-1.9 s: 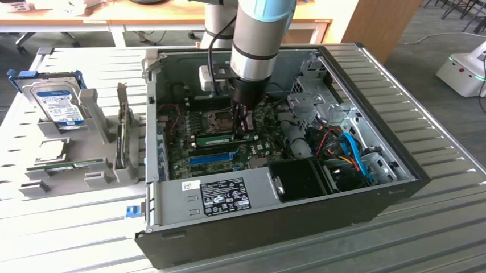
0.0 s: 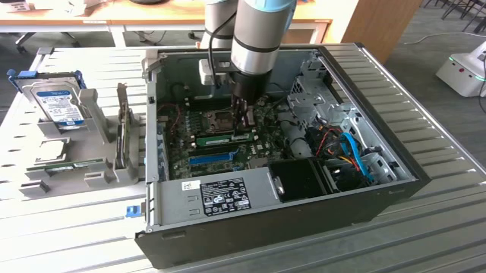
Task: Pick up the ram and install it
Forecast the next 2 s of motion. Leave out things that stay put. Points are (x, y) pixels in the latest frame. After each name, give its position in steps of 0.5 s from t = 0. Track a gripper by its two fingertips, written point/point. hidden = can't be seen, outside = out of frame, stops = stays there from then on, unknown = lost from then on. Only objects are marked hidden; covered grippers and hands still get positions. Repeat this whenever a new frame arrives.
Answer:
gripper: (239, 135)/(238, 127) (240, 132)/(239, 124) (240, 129)/(239, 122) (240, 126)/(239, 119) (241, 123)/(240, 116)

